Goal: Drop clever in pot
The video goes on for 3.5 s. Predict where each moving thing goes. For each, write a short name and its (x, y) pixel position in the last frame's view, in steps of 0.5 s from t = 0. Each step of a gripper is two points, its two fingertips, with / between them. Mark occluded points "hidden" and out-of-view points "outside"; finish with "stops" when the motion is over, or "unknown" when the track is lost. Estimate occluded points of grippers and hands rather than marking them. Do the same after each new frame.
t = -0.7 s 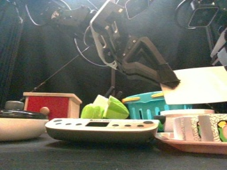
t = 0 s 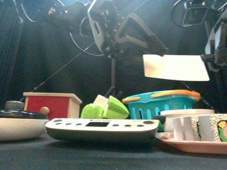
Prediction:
white toy cleaver with dark handle: (179, 67) (176, 73) (176, 78) (178, 83) (179, 89) (184, 98) (186, 105) (187, 112)
left gripper: (167, 51)/(163, 55) (134, 43)/(132, 54) (110, 43)/(110, 55) (94, 47)/(94, 57) (89, 51)/(89, 61) stops
right gripper: (212, 69)/(217, 70) (206, 71)/(211, 72) (203, 73)/(207, 73) (201, 74)/(205, 74) (201, 79)/(206, 79) (211, 92)/(215, 92) (210, 96)/(216, 95) (207, 98)/(214, 96)

